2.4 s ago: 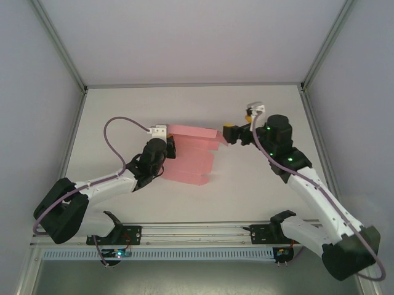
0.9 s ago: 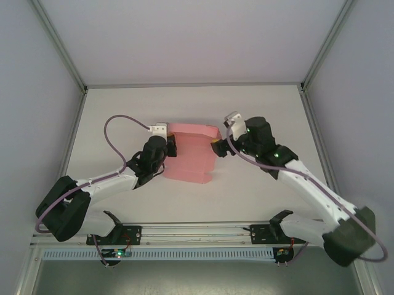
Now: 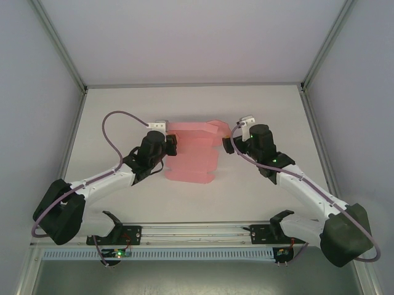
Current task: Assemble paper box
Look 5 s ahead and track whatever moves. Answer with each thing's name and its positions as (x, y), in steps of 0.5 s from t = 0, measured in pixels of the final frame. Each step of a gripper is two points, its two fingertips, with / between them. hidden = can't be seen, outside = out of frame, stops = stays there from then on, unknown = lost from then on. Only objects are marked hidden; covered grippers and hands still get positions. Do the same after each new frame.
pink paper box: (193, 150) (191, 151) (191, 150) (189, 148) (190, 152) (187, 152) (186, 152) (187, 149) (190, 144) (195, 139) (199, 135)
robot's right gripper: (226, 136)/(247, 129) (211, 138)/(230, 129) (212, 136)/(232, 126) (225, 130)/(247, 121) (231, 130)/(246, 125) (211, 137)/(220, 131) (202, 142)/(208, 136) (200, 135)/(203, 132) (206, 120)/(207, 120) (209, 118)/(209, 118) (212, 112)/(212, 112)

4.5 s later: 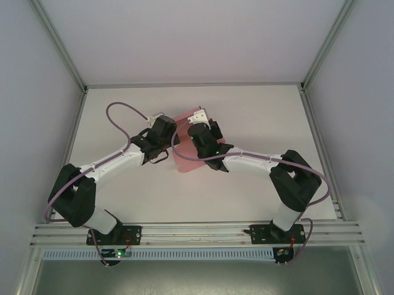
pink paper box: (195, 139) (199, 135) (196, 139) (189, 148) (177, 157) (173, 153) (182, 142) (200, 113) (182, 124) (185, 136) (187, 135)
robot's left gripper: (170, 134)/(171, 134) (177, 133)/(178, 133) (174, 136)/(174, 136) (175, 130)/(175, 130) (188, 131)/(188, 132) (196, 146)/(195, 147) (206, 149)/(205, 149) (219, 94)/(219, 94) (164, 105)/(164, 105) (163, 127)/(164, 127) (166, 128)/(166, 128)
robot's right gripper: (209, 118)/(209, 118) (212, 112)/(212, 112) (201, 120)/(213, 114) (226, 119)/(245, 114) (235, 129)/(252, 125) (243, 135)/(263, 133) (245, 139)/(265, 137) (246, 139)/(265, 138) (239, 137)/(253, 137) (216, 123)/(223, 122) (208, 118)/(213, 117)

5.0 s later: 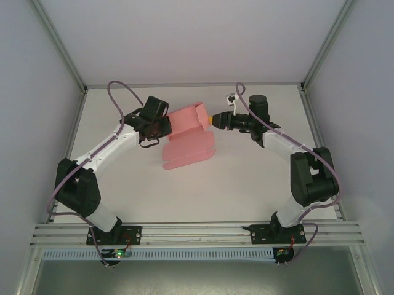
pink paper box: (187, 135) (188, 136) (189, 138) (197, 133) (197, 136) (184, 146) (176, 150) (176, 148) (178, 147) (182, 147) (183, 147)
robot's left gripper: (166, 128)/(166, 128) (166, 130)/(167, 130) (167, 130)/(168, 130) (178, 129)/(179, 129) (177, 131)/(177, 131) (176, 126)/(177, 126) (187, 132)/(186, 133) (193, 145)/(193, 145) (206, 149)/(195, 153) (218, 111)/(210, 133) (132, 125)/(158, 127)
robot's right gripper: (208, 118)/(213, 116) (200, 122)/(204, 119) (198, 120)/(203, 118) (211, 112)/(211, 112) (202, 117)/(210, 113) (209, 114)/(227, 105) (233, 127)/(252, 123) (241, 133)/(260, 131) (243, 135)/(262, 134) (234, 137)/(251, 134) (203, 149)/(216, 144)

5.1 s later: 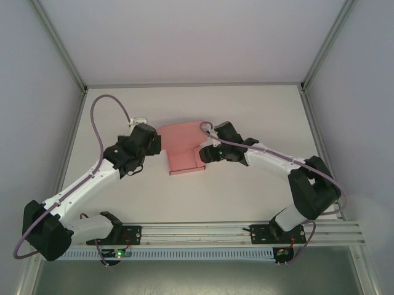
pink paper box: (183, 147) (183, 147) (183, 147) (183, 142) (182, 138) (179, 136) (174, 131) (182, 135) (186, 140) (190, 144) (192, 146)
robot's left gripper: (130, 138)/(154, 137) (133, 151)/(155, 146) (132, 153)/(154, 147) (127, 153)/(148, 145) (152, 146)/(168, 139) (163, 139)/(177, 136) (161, 142)/(178, 140) (156, 148)/(175, 147) (131, 149)/(154, 146) (130, 150)/(153, 146) (144, 147)/(165, 148)
robot's right gripper: (202, 154)/(213, 150) (200, 154)/(207, 152) (199, 156)/(204, 155) (204, 153)/(205, 153) (190, 132)/(190, 131) (183, 130)/(184, 130) (178, 127)/(178, 126) (194, 128)/(194, 128) (214, 146)/(215, 146) (206, 155)/(213, 153) (202, 142)/(220, 137)

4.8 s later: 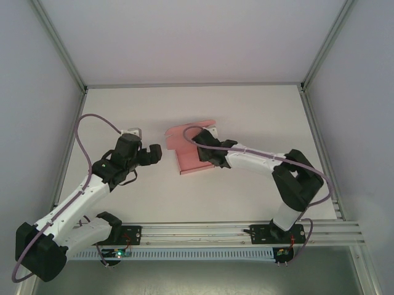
pink paper box: (192, 146) (192, 146) (192, 146) (190, 145) (184, 138) (184, 132) (183, 136) (180, 151) (178, 160) (175, 167) (175, 169)
robot's left gripper: (135, 150)/(157, 147) (153, 143)/(173, 147) (159, 136)/(176, 144) (171, 139)/(172, 140) (165, 130)/(165, 130) (167, 126)/(168, 126) (169, 130)/(171, 130) (155, 146)/(176, 144) (138, 157)/(156, 145) (150, 165)/(162, 151) (158, 165)/(163, 158)
robot's right gripper: (203, 150)/(216, 147) (206, 135)/(220, 122) (205, 132)/(210, 119) (208, 130)/(208, 130) (199, 125)/(199, 125) (196, 119)/(196, 119) (198, 130)/(199, 130) (194, 142)/(194, 142) (195, 149)/(195, 149) (192, 156)/(193, 155) (187, 166)/(192, 162)

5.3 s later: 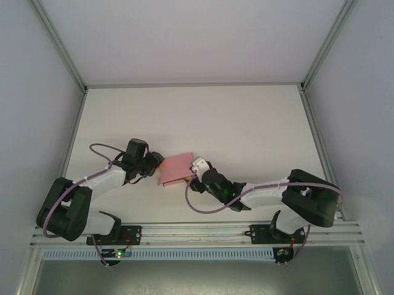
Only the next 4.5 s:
pink paper box: (176, 169) (177, 170) (178, 172) (179, 173) (183, 170) (187, 168) (187, 167) (185, 165) (193, 152) (198, 144)
robot's left gripper: (159, 164)/(163, 159) (160, 163)/(164, 159) (160, 162)/(164, 159) (160, 163)/(164, 159) (161, 167)/(169, 162) (170, 164)/(172, 163) (169, 164)/(170, 163) (168, 163)/(169, 163) (164, 128)/(181, 136) (190, 142)/(199, 165)
robot's right gripper: (186, 175)/(198, 165) (192, 195)/(205, 177) (190, 157)/(207, 149) (187, 170)/(195, 168) (191, 166)/(196, 166) (196, 162)/(207, 162) (197, 159)/(210, 161) (191, 164)/(197, 166) (197, 148)/(202, 152) (209, 137)/(213, 143)

